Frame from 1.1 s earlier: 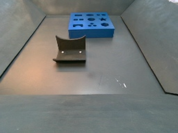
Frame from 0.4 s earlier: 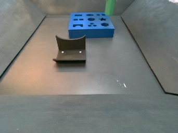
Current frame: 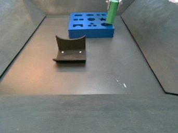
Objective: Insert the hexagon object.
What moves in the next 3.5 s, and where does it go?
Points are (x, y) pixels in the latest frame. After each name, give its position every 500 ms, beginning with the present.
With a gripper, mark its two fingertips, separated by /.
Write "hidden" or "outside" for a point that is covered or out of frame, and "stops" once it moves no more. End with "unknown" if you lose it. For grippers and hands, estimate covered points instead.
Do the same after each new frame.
green hexagonal peg: (112, 12) (112, 13) (107, 14) (108, 16) (108, 18) (108, 19) (107, 20) (107, 22)
robot gripper: (108, 10)/(117, 11) (107, 12)/(117, 12) (103, 12)/(112, 13) (103, 14)/(113, 15) (104, 17)/(113, 17) (103, 18)/(113, 19) (103, 19)/(112, 20) (102, 21)/(111, 22)

